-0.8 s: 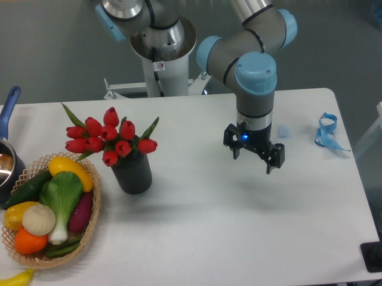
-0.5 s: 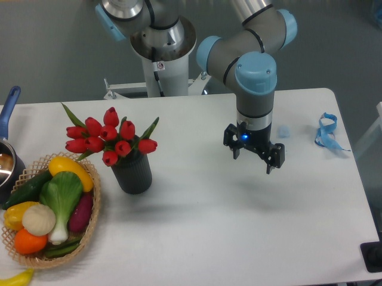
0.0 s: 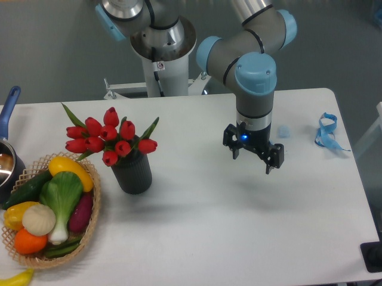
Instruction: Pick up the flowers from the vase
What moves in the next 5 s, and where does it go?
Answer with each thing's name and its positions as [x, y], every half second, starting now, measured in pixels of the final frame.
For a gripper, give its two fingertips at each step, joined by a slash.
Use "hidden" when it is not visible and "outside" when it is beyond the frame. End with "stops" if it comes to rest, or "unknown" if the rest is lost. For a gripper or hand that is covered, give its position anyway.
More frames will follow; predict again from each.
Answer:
gripper: [268, 169]/[238, 156] [265, 174]/[234, 163] [243, 187]/[211, 173] [220, 162]/[185, 146] [187, 141]/[156, 123] [172, 145]/[143, 125] [165, 150]/[137, 128] [154, 158]/[128, 134] [139, 160]/[115, 134] [136, 158]/[113, 133] [133, 158]/[110, 133]

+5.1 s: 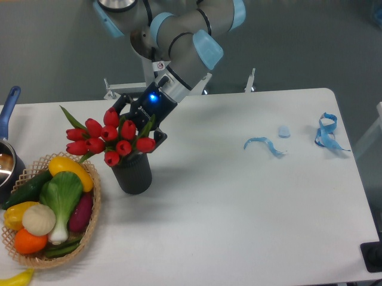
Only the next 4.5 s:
red tulip bouquet: [111, 141] [108, 131] [104, 122] [101, 112] [111, 100] [128, 90] [159, 89] [200, 125] [234, 152] [252, 170]
gripper: [128, 157]/[109, 135] [114, 149]/[112, 147] [110, 141]/[109, 140] [108, 130]/[106, 128] [112, 122]/[110, 120] [130, 105]/[127, 102] [162, 110]/[159, 108] [216, 145]/[213, 144] [247, 147]/[244, 146] [270, 168]/[266, 168]

